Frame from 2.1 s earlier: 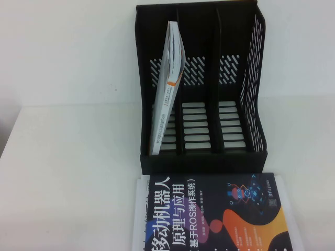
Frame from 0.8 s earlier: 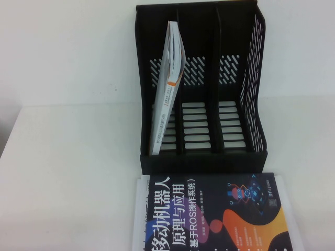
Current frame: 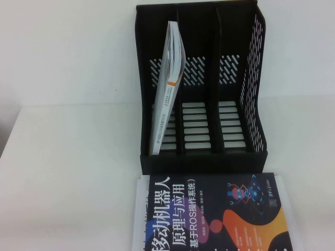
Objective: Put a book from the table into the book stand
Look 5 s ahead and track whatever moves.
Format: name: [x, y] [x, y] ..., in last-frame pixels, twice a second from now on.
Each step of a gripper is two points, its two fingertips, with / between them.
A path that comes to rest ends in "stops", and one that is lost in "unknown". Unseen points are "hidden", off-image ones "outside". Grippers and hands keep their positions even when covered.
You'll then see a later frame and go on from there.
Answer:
dark book with orange pattern: [215, 216] [215, 216] [215, 216] [215, 216] [215, 216] [215, 216] [213, 216] [212, 215] [209, 215] [198, 214] [180, 212]
robot's left gripper: outside outside outside [15, 189]/[15, 189] [107, 207]/[107, 207] [119, 220]/[119, 220] [108, 224]/[108, 224] [106, 218]/[106, 218] [84, 175]/[84, 175] [59, 166]/[68, 158] [70, 172]/[81, 156]
robot's right gripper: outside outside outside outside outside [293, 226]/[293, 226] [284, 228]/[284, 228] [284, 228]/[284, 228] [282, 227]/[283, 226] [277, 227]/[277, 227] [249, 231]/[249, 231]

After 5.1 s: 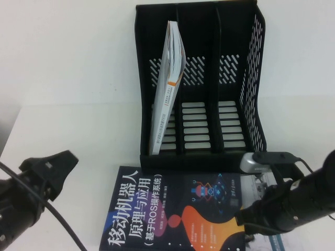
dark book with orange pattern: [176, 212] [169, 210] [167, 209] stops
robot's left gripper: [66, 173]/[78, 156] [79, 246]/[86, 225] outside outside outside outside outside outside [75, 171]/[75, 170] [61, 184]/[61, 183] [75, 212]/[83, 191]
robot's right gripper: [246, 229]/[246, 229] [239, 221]/[239, 221] [236, 217]/[237, 217] [234, 214]/[234, 214] [233, 214]/[234, 214] [233, 213]/[234, 213] [233, 210]/[233, 210] [234, 212]/[234, 212] [221, 196]/[221, 196] [208, 214]/[208, 214] [205, 213]/[205, 213]

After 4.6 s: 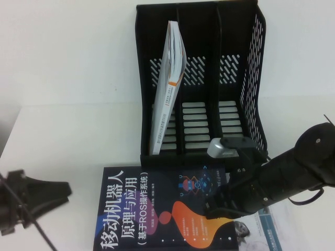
dark book with orange pattern: [165, 209] [165, 209] [165, 209] [166, 208] [167, 208] [175, 175] [188, 121] [202, 66] [200, 41] [211, 51] [237, 71]
robot's left gripper: [69, 194]/[71, 188] [76, 214]/[84, 192] [101, 225]/[108, 203] [122, 228]/[129, 207] [134, 222]/[137, 217] [132, 210]/[134, 207] [112, 139]/[115, 136] [144, 30]/[150, 27] [170, 19]/[177, 16] [185, 19]/[191, 16] [229, 40]/[237, 38]
robot's right gripper: [207, 214]/[207, 214] [205, 213]/[205, 213] [205, 213]/[205, 213] [205, 212]/[205, 212] [205, 211]/[205, 211] [217, 182]/[217, 182] [287, 142]/[287, 142] [319, 162]/[319, 162] outside outside outside

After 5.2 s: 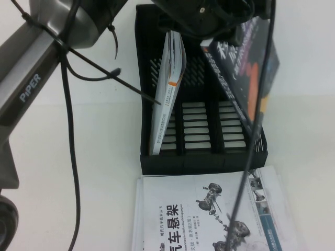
dark book with orange pattern: [242, 69] [224, 65] [219, 63] [220, 68] [223, 77] [227, 84] stops
robot's left gripper: [230, 38]/[238, 37] [206, 39]/[214, 38] [207, 38]/[214, 37] [210, 49]/[217, 47] [215, 64]/[222, 62] [215, 50]/[235, 46] outside outside outside outside outside

